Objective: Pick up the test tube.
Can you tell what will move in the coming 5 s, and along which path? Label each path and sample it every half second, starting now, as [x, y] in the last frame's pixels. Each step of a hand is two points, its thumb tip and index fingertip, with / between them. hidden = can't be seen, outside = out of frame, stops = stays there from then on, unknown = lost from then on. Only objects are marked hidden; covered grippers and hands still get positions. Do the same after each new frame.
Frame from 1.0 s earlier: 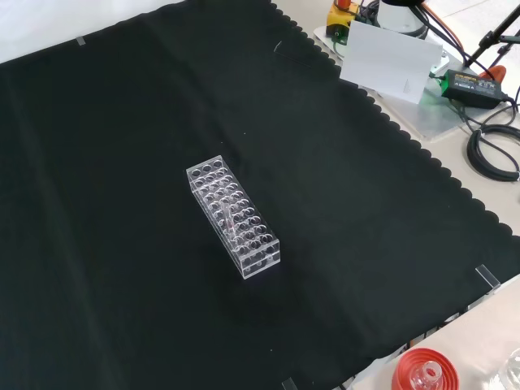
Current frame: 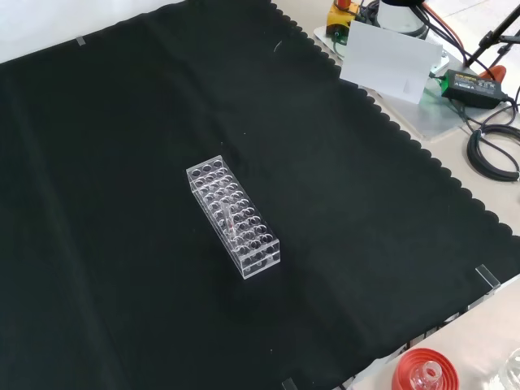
white five-fingered robot hand: outside outside [239, 23]/[167, 12] [227, 56]/[155, 55] [215, 89]/[143, 97] [217, 116]/[150, 133] [223, 148]/[161, 172] [231, 172]/[174, 202] [240, 185]/[189, 216] [243, 193]/[198, 221] [244, 200]/[205, 223]

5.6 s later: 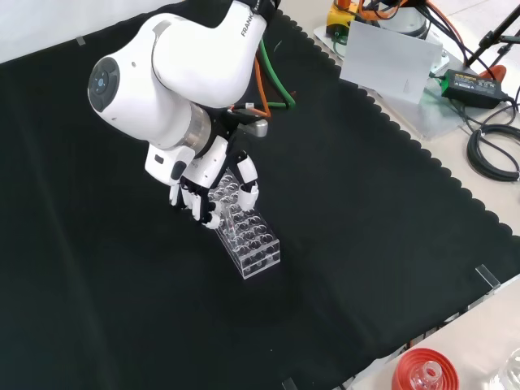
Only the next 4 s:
clear glass test tube: [230, 226] [231, 226] [233, 226] [234, 226] [233, 227] [232, 226] [232, 225] [230, 221] [226, 211]
white five-fingered robot hand: [245, 208]/[214, 226] [246, 211]/[219, 228] [245, 211]/[225, 225] [241, 210]/[227, 222] [239, 213]/[227, 223] [238, 212]/[226, 222] [236, 210]/[224, 221] [234, 205]/[222, 216] [228, 194]/[215, 205]

